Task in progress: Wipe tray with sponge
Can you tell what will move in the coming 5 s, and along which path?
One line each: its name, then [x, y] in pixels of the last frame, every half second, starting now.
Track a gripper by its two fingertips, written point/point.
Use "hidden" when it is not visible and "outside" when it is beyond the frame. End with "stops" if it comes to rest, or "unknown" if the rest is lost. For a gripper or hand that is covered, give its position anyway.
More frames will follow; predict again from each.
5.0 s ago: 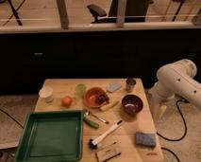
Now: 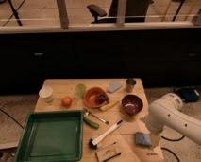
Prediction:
robot's right gripper: [154, 145]/[142, 121] [155, 147]/[141, 125] [155, 149]/[140, 127] [154, 151]/[140, 129] [154, 152]/[139, 130] stops

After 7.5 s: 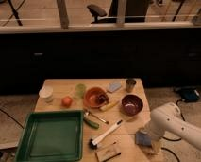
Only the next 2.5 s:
robot's right gripper: [155, 152]/[140, 131] [151, 147]/[144, 137] [148, 142]/[147, 141] [149, 142]/[148, 141] [150, 142]/[149, 141] [151, 142]/[149, 140]

